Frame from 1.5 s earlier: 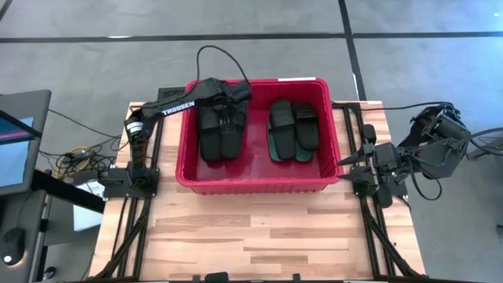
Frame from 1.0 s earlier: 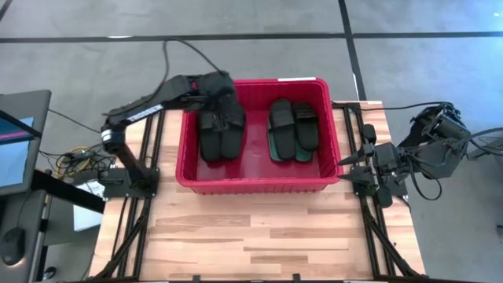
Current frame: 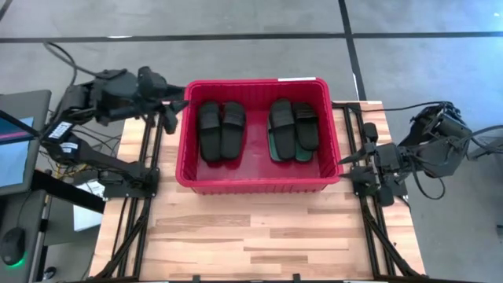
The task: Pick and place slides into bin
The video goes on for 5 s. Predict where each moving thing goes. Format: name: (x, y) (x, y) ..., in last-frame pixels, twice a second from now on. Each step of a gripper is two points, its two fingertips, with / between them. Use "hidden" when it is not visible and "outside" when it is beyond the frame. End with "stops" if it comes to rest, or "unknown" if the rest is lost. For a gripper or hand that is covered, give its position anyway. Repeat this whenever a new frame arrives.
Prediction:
robot's left gripper: (186, 90)/(193, 101) (160, 83)/(169, 89) (182, 103)/(183, 117) (170, 125)/(169, 140) (147, 133)/(147, 148) (144, 135)/(143, 150) (146, 137)/(144, 152) (134, 143)/(131, 159) (137, 144)/(135, 159) stops
robot's right gripper: (338, 175)/(336, 165) (362, 149)/(359, 142) (365, 133)/(364, 125) (375, 147)/(371, 137) (373, 145)/(369, 137) (355, 163)/(353, 157) (348, 174)/(345, 167) (371, 168)/(367, 162) (408, 196)/(403, 194) (395, 204)/(391, 202) (357, 177)/(355, 174)

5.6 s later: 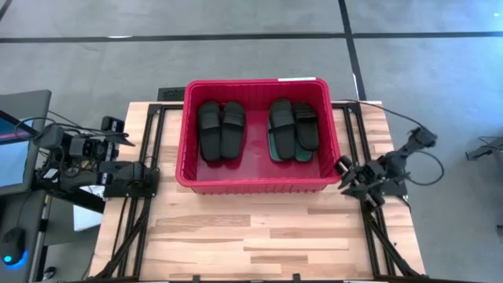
robot's left gripper: (136, 146)/(133, 162) (136, 146)/(132, 161) (136, 146)/(132, 161) (137, 146)/(133, 161) (140, 140)/(137, 155) (140, 137)/(138, 151) (144, 140)/(142, 154) (165, 146)/(164, 157) (181, 150)/(179, 159) (189, 157)/(187, 166) (190, 158)/(188, 166)
robot's right gripper: (343, 192)/(340, 189) (335, 184)/(332, 181) (335, 177)/(333, 174) (324, 167)/(322, 164) (322, 171)/(321, 168) (326, 169)/(325, 166) stops

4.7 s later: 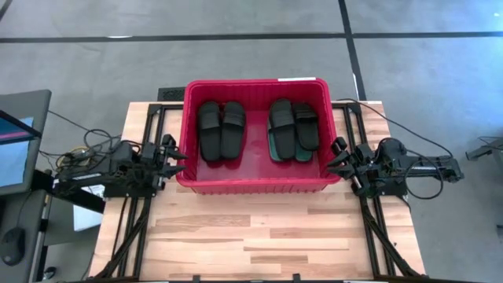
robot's right gripper: (326, 169)/(325, 166) (326, 169)/(324, 166) (319, 159)/(318, 156) (322, 149)/(322, 146) stops

